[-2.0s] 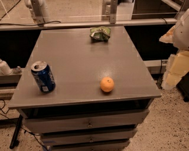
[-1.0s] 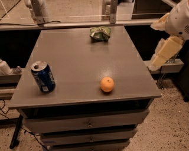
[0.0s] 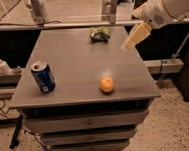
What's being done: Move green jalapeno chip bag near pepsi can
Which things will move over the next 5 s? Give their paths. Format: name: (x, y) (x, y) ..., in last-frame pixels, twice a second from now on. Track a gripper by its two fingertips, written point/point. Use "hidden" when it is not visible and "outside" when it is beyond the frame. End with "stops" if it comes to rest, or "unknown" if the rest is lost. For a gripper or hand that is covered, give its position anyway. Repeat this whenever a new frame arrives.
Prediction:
green jalapeno chip bag: (100, 34) (100, 34) (100, 34) (100, 34) (100, 34) (100, 34) (98, 35) (98, 35) (98, 34) (95, 35) (90, 39)
robot gripper: (124, 49)/(133, 13) (111, 43)/(125, 13) (97, 38)/(113, 15) (92, 39)/(106, 21) (91, 40)/(104, 26) (95, 38)/(103, 29) (100, 33)/(102, 31) (99, 31)/(101, 29) (98, 29)/(100, 28) (94, 30)/(95, 28) (87, 33)/(88, 31)

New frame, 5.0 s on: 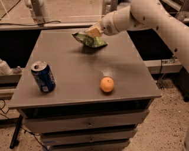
green jalapeno chip bag: (90, 39) (87, 49) (86, 52) (86, 52) (85, 53) (84, 54) (84, 55) (83, 55) (82, 55) (82, 54) (79, 55)
robot gripper: (87, 33)/(88, 31) (84, 44)/(85, 41) (83, 47)/(84, 45) (82, 47)/(83, 45) (82, 47)/(83, 45) (78, 58)/(87, 42) (75, 67)/(90, 41) (76, 65)/(88, 46) (77, 64)/(86, 51) (81, 58)/(83, 54) (80, 56)/(82, 54)

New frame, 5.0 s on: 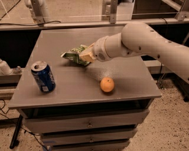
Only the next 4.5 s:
green jalapeno chip bag: (79, 55) (73, 60) (68, 65) (65, 68) stops
robot gripper: (80, 56)/(82, 54) (73, 63)/(74, 60) (65, 72)/(67, 69) (62, 76)/(64, 73) (62, 77)/(64, 73) (61, 78)/(64, 73) (61, 82)/(65, 71) (63, 90)/(71, 61) (73, 80)/(82, 46) (82, 68)/(91, 34)

